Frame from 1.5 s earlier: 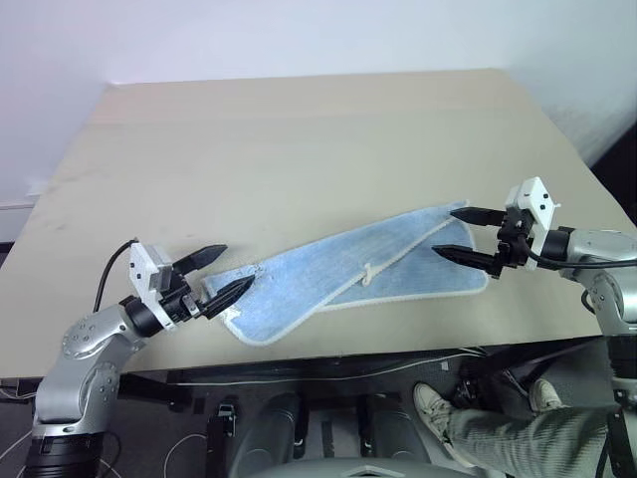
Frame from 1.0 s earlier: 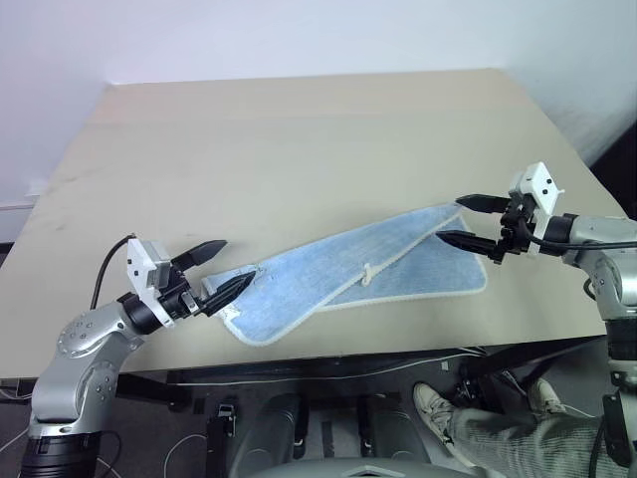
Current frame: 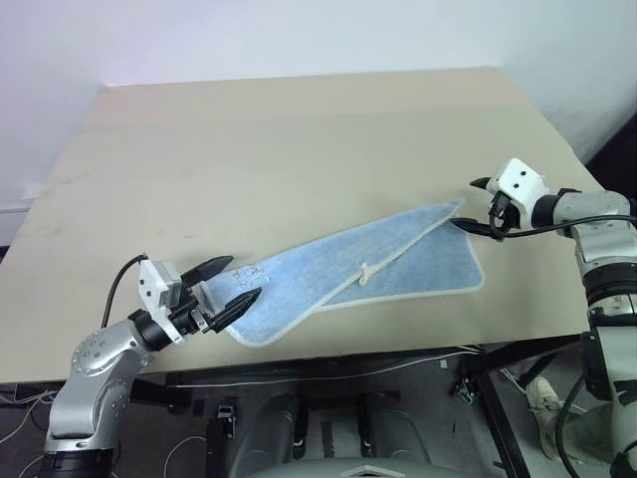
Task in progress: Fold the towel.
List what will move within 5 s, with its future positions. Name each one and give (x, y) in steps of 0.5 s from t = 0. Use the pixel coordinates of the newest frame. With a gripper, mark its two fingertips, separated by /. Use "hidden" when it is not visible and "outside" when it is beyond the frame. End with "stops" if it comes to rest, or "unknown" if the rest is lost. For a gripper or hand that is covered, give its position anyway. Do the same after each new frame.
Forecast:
light blue towel: (346, 271) (343, 271) (340, 271) (341, 271) (348, 233) (334, 221) (328, 191) (325, 188) (324, 190) (329, 191) (330, 200)
left gripper: (234, 257)/(262, 289) (242, 251)/(273, 283) (251, 246)/(284, 278) (247, 252)/(279, 284) (253, 247)/(285, 279) (274, 276)/(301, 309) (283, 294)/(304, 330) (292, 291)/(307, 321) (298, 289)/(308, 317) (293, 303)/(295, 306) (229, 250)/(231, 253)
right gripper: (470, 183)/(449, 220) (457, 193)/(444, 214) (444, 203)/(440, 208) (442, 200)/(440, 203) (455, 113)/(452, 121) (429, 71)/(425, 80) (427, 17)/(423, 29) (426, 11)/(423, 23) (430, 22)/(426, 34) (434, 24)/(430, 35) (441, 28)/(438, 38)

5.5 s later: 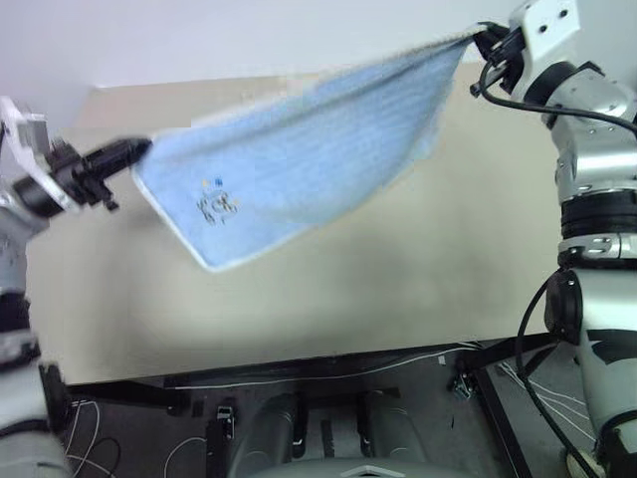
light blue towel: (298, 149) (285, 108) (281, 184) (285, 249) (289, 279) (276, 277) (273, 274) stops
left gripper: (149, 141)/(151, 144) (142, 58)/(144, 62) (127, 155)/(129, 158) (124, 255)/(126, 258) (114, 301)/(115, 304) (124, 264)/(125, 267) (134, 252)/(137, 255) (137, 253)/(144, 259) (107, 210)/(132, 224) (160, 232)/(177, 261) (226, 252)/(240, 288)
right gripper: (478, 24)/(474, 33) (466, 28)/(461, 36) (451, 159)/(448, 168) (470, 256)/(466, 265) (479, 296)/(475, 306) (445, 256)/(441, 265) (422, 231)/(418, 241) (409, 220)/(407, 238) (418, 204)/(409, 236) (444, 253)/(435, 256) (431, 275)/(424, 261)

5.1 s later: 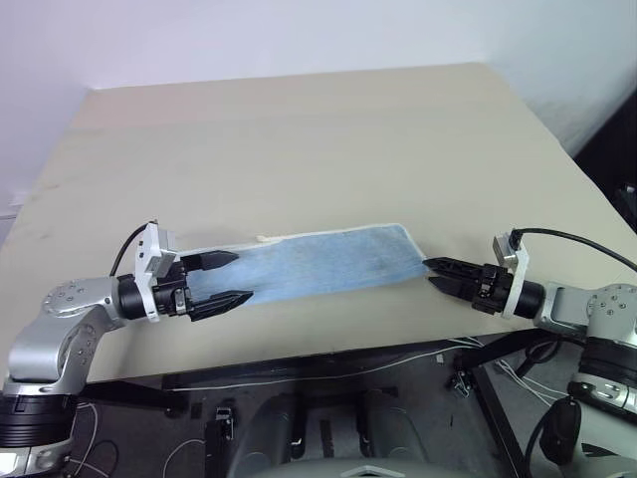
light blue towel: (274, 271) (272, 272) (280, 271) (287, 272) (269, 275) (259, 275) stops
left gripper: (239, 256)/(253, 293) (253, 260)/(267, 300) (251, 266)/(265, 305) (245, 269)/(259, 308) (243, 273)/(257, 312) (244, 277)/(260, 316) (245, 278)/(261, 318) (245, 268)/(262, 308) (252, 250)/(269, 289) (282, 214)/(296, 241) (308, 252)/(310, 255)
right gripper: (428, 279)/(422, 262) (420, 273)/(414, 261) (425, 263)/(421, 259) (415, 254)/(412, 251) (358, 274)/(355, 274) (309, 278)/(307, 280) (305, 274)/(303, 280) (307, 267)/(303, 289) (313, 253)/(308, 284) (332, 222)/(324, 237) (326, 231)/(324, 234)

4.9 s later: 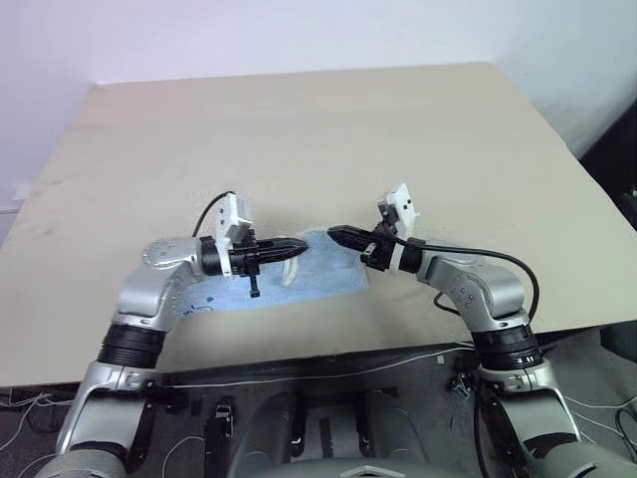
left gripper: (306, 244)/(308, 247) (318, 285)/(320, 288) (307, 269)/(309, 272) (304, 258)/(315, 278) (243, 213)/(269, 236) (152, 262)/(180, 271) (145, 312)/(151, 305) (157, 309)/(164, 297) (157, 318)/(168, 304) (152, 325)/(167, 307) (153, 322)/(166, 300)
right gripper: (328, 230)/(326, 232) (317, 237)/(316, 240) (315, 242)/(313, 245) (306, 240)/(303, 244) (326, 205)/(315, 234) (319, 231)/(316, 274) (315, 237)/(317, 281) (316, 238)/(319, 282) stops

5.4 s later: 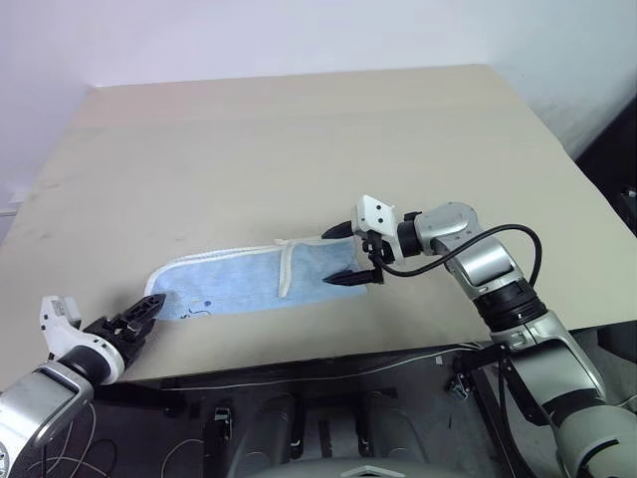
light blue towel: (256, 279) (260, 276) (279, 270) (296, 263) (309, 265) (315, 266) stops
left gripper: (154, 319)/(165, 295) (159, 297)/(162, 293) (202, 261)/(205, 257) (285, 245)/(288, 242) (331, 251)/(334, 249) (351, 263)/(355, 261) (341, 248)/(357, 258) (299, 229)/(309, 242) (306, 247)/(309, 252) (310, 275)/(312, 277) (283, 251)/(294, 264)
right gripper: (321, 236)/(322, 280) (326, 235)/(326, 279) (346, 220)/(343, 261) (382, 198)/(366, 235) (398, 198)/(378, 233) (405, 201)/(383, 235) (405, 196)/(383, 230) (362, 201)/(355, 215) (327, 233)/(325, 237) (320, 255)/(318, 258) (343, 226)/(329, 241)

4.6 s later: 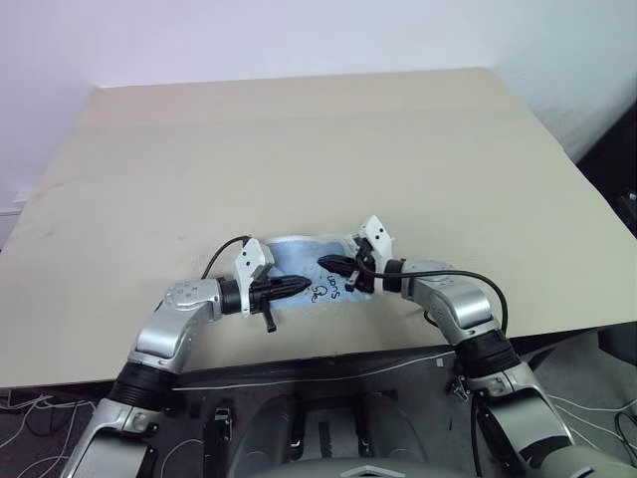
light blue towel: (318, 271) (318, 269) (317, 269) (316, 269) (311, 270) (310, 271) (362, 210) (456, 150) (495, 166) (496, 182) (499, 184)
left gripper: (310, 281)/(312, 283) (277, 243)/(290, 260) (260, 249)/(277, 281) (261, 260)/(279, 294) (260, 264)/(280, 299) (257, 264)/(277, 298) (259, 261)/(278, 295) (264, 260)/(282, 294) (267, 261)/(285, 295) (265, 266)/(283, 299) (268, 267)/(285, 302)
right gripper: (320, 259)/(317, 262) (348, 218)/(332, 236) (372, 245)/(361, 255) (362, 259)/(351, 261) (348, 265)/(339, 265) (342, 268)/(338, 269) (388, 202)/(385, 200) (473, 146)/(471, 142) (509, 168)/(508, 163) (508, 198)/(508, 194) (512, 203)/(514, 197)

